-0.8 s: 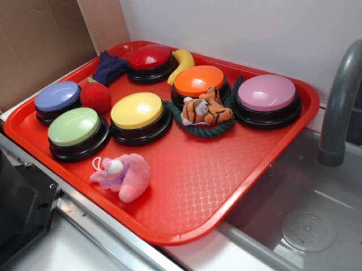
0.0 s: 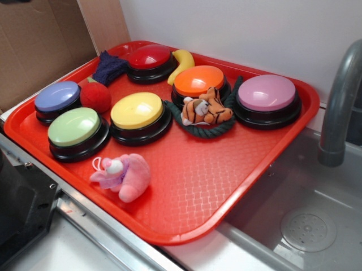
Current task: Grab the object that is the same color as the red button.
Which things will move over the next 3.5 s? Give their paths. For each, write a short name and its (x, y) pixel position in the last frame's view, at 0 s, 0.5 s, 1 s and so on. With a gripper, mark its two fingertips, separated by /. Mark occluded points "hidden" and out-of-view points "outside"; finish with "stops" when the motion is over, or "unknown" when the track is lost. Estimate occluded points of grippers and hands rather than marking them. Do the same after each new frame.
red plush apple: (95, 97) (95, 97) (95, 97) (95, 97) (95, 97) (95, 94) (93, 78) (92, 62)
robot's right gripper: outside/(28, 1) (9, 39)/(56, 25) (45, 71)/(89, 56) (71, 88)/(111, 75) (79, 99)/(117, 86) (82, 98)/(113, 91) (87, 97)/(111, 92) (84, 67)/(107, 62)

